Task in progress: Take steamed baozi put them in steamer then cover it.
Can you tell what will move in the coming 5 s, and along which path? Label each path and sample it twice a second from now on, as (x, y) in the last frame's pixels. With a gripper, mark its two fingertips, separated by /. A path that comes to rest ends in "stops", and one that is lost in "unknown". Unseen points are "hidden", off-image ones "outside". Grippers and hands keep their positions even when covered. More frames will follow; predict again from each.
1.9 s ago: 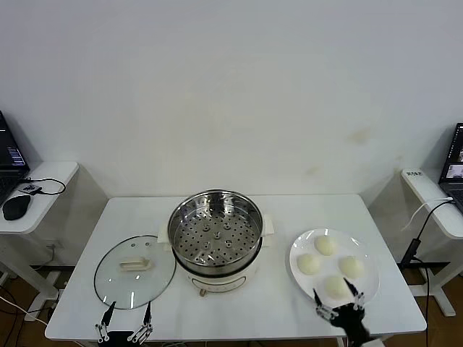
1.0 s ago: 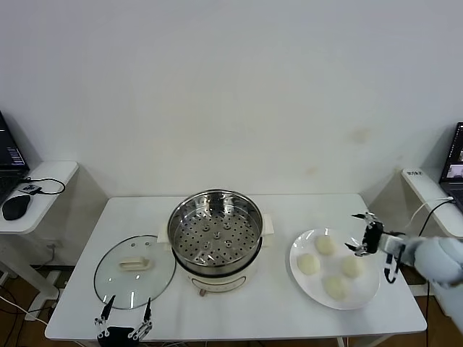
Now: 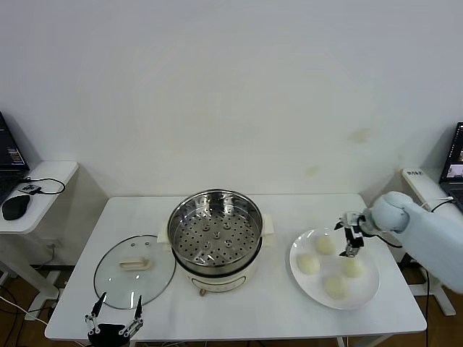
white baozi: (326, 245) (326, 245) (326, 245) (328, 244) (322, 215) (275, 183) (231, 190) (218, 201) (215, 207) stops
robot's left gripper: (104, 293)/(139, 296) (102, 293)/(137, 296) (101, 294)/(136, 296) (102, 293)/(137, 296) (104, 291)/(139, 294) (97, 288)/(132, 291) (94, 284)/(129, 286) (92, 284)/(127, 286) (90, 287)/(126, 288) (88, 286)/(125, 287) (87, 281)/(124, 283)
robot's right gripper: (336, 233)/(339, 257) (329, 235)/(333, 258) (326, 238)/(329, 256) (330, 239)/(332, 256) (325, 211)/(328, 229) (274, 171)/(280, 189) (223, 185)/(235, 201) (211, 198)/(228, 208) (206, 206)/(227, 215) (209, 186)/(231, 202) (258, 179)/(273, 204)

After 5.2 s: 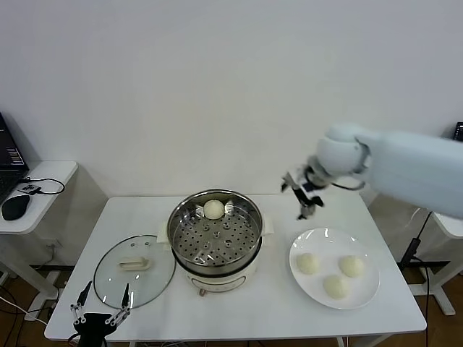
white baozi: (308, 263) (308, 263) (308, 263) (308, 263) (309, 260) (301, 238) (281, 194) (223, 202) (195, 221) (192, 227) (192, 228)
robot's left gripper: (89, 282)/(126, 284) (87, 286)/(123, 287) (80, 287)/(118, 288) (76, 288)/(114, 288) (77, 288)/(115, 289) (79, 285)/(116, 286) (80, 281)/(116, 282) (73, 278)/(110, 279) stops
robot's right gripper: (284, 195)/(297, 221) (315, 239)/(326, 266) (318, 253)/(328, 279) (307, 253)/(316, 278) (306, 255)/(313, 275) (308, 236)/(315, 256) (279, 186)/(285, 208) (224, 196)/(228, 217) (197, 214)/(199, 235) (195, 211)/(196, 237) (233, 197)/(239, 223)

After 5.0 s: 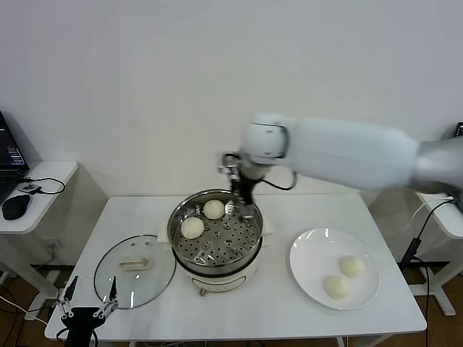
white baozi: (336, 286) (336, 286) (336, 286) (336, 286) (336, 286) (337, 284) (337, 267) (314, 228) (258, 207) (216, 230) (211, 246)
robot's right gripper: (233, 197)/(239, 223) (301, 221)/(312, 248) (334, 259)/(346, 289) (339, 273)/(350, 301) (336, 278)/(345, 303) (335, 279)/(343, 299) (336, 269)/(342, 287) (323, 218)/(327, 237) (250, 193)/(258, 212) (207, 226)/(221, 241) (201, 241)/(221, 255)

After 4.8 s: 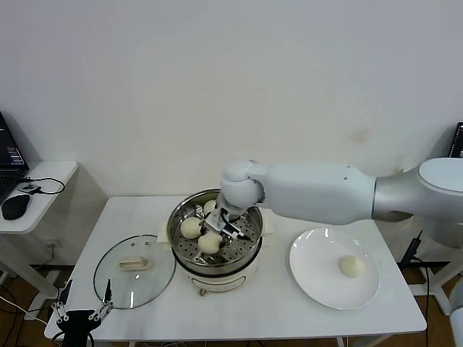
white baozi: (352, 266) (352, 266) (352, 266) (352, 266) (352, 266) (352, 266) (353, 267) (353, 262) (336, 230) (281, 198) (241, 208)
robot's left gripper: (69, 281)/(107, 280) (69, 281)/(107, 280) (67, 276)/(105, 276) (70, 274)/(107, 275) (70, 276)/(108, 276) (67, 276)/(105, 275) (63, 275)/(102, 275) (65, 275)/(104, 275) (69, 272)/(107, 273) (73, 269)/(111, 270) (68, 269)/(106, 269)
robot's right gripper: (204, 238)/(220, 250) (201, 237)/(226, 254) (237, 207)/(255, 232) (309, 217)/(318, 245) (347, 241)/(355, 269) (358, 254)/(365, 280) (353, 256)/(359, 281) (353, 258)/(357, 275) (342, 232)/(345, 250) (286, 186)/(288, 206) (240, 200)/(242, 219)

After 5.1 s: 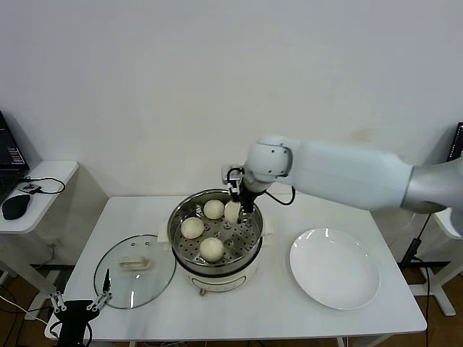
white baozi: (234, 212) (235, 223) stops
robot's left gripper: (67, 270)/(106, 269) (67, 269)/(105, 269) (66, 268)/(105, 268) (66, 269)/(104, 267) (68, 271)/(106, 269) (64, 261)/(101, 267) (81, 262)/(100, 280) (108, 260)/(116, 279) (119, 254)/(125, 272) (124, 243)/(129, 261) (126, 235)/(131, 253)
robot's right gripper: (238, 204)/(240, 223) (237, 216)/(239, 234) (237, 209)/(240, 235) (237, 185)/(233, 213) (257, 165)/(237, 188) (313, 188)/(284, 199) (372, 244)/(339, 243) (399, 269)/(364, 263) (403, 280)/(368, 273) (401, 284)/(366, 278) (397, 286)/(363, 280)

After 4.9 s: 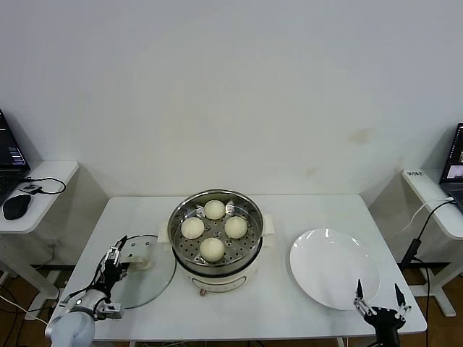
glass lid with cream handle: (135, 272) (134, 272) (126, 270) (103, 261) (93, 244) (134, 231) (167, 223) (199, 220) (211, 224) (212, 226) (215, 227)
robot's left gripper: (125, 236)/(131, 254) (128, 241)/(131, 251) (125, 245)/(125, 246) (100, 239)/(101, 240) (79, 217)/(81, 218) (121, 200)/(122, 203) (156, 193)/(157, 196) (190, 190)/(190, 192) (207, 193)/(207, 195) (207, 196)/(208, 198) (212, 198)/(212, 200)
robot's right gripper: (398, 286)/(364, 280) (396, 287)/(361, 281) (391, 285)/(357, 281) (383, 282)/(349, 279) (376, 279)/(342, 278) (359, 279)/(327, 280) (349, 283)/(318, 285) (350, 286)/(319, 288) (350, 288)/(319, 290) stops

